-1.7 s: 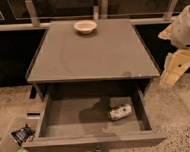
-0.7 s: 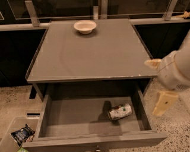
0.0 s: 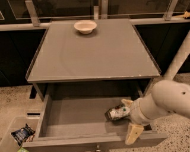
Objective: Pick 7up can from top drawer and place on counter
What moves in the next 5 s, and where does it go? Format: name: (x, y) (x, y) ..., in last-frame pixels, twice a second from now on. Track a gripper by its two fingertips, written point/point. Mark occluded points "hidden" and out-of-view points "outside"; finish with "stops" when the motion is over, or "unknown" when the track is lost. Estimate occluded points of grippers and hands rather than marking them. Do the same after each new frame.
robot gripper with yellow fingers: (128, 143)/(122, 101) (127, 138)/(121, 98) (126, 132)/(119, 94) (126, 127)/(119, 92) (128, 124)/(120, 91) (121, 127)/(119, 94) (118, 127)/(119, 94) (118, 127)/(119, 94) (121, 128)/(118, 98) (121, 127)/(117, 99) (119, 124)/(117, 103)

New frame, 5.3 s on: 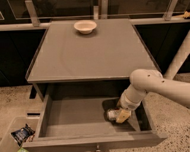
silver 7up can: (119, 114) (119, 114) (120, 113) (120, 104) (120, 93) (118, 78) (115, 64) (113, 61) stops
robot gripper with yellow fingers: (119, 122)/(117, 106) (119, 122)/(117, 106) (119, 121)/(118, 104) (119, 114)/(118, 96) (118, 103)/(116, 85) (116, 88)/(115, 70) (113, 73)/(113, 56) (111, 69)/(111, 54) stops

